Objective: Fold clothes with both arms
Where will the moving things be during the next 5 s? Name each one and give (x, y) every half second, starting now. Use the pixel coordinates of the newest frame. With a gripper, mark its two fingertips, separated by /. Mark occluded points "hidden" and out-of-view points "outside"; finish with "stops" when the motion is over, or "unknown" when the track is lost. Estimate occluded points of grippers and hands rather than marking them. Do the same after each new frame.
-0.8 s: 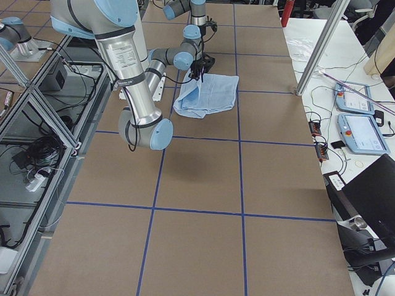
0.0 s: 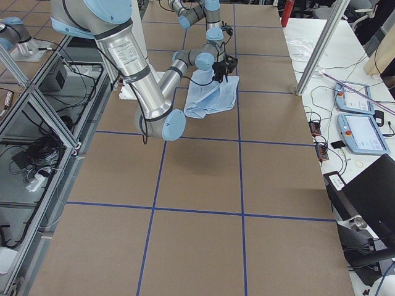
robot's left gripper: (218, 61)/(218, 61) (224, 66)/(224, 66) (230, 69)/(230, 69) (232, 70)/(232, 70) (232, 67)/(235, 70) (237, 59)/(241, 64) (246, 37)/(248, 43) (250, 9)/(249, 16) outside outside outside
robot's right gripper: (221, 83)/(221, 83) (227, 87)/(227, 87) (231, 90)/(231, 90) (233, 92)/(233, 92) (236, 89)/(232, 95) (243, 93)/(238, 104) (255, 111)/(255, 123) (261, 134)/(265, 149) (251, 163)/(258, 181) (238, 181)/(245, 200) (238, 182)/(241, 203)

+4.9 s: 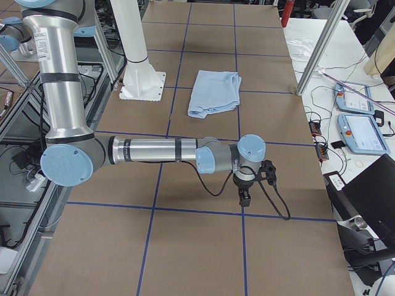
robot's right gripper: (237, 183)/(242, 203) (237, 181)/(238, 202) (226, 184)/(224, 206) (216, 191)/(212, 213) (216, 191)/(212, 213) stops

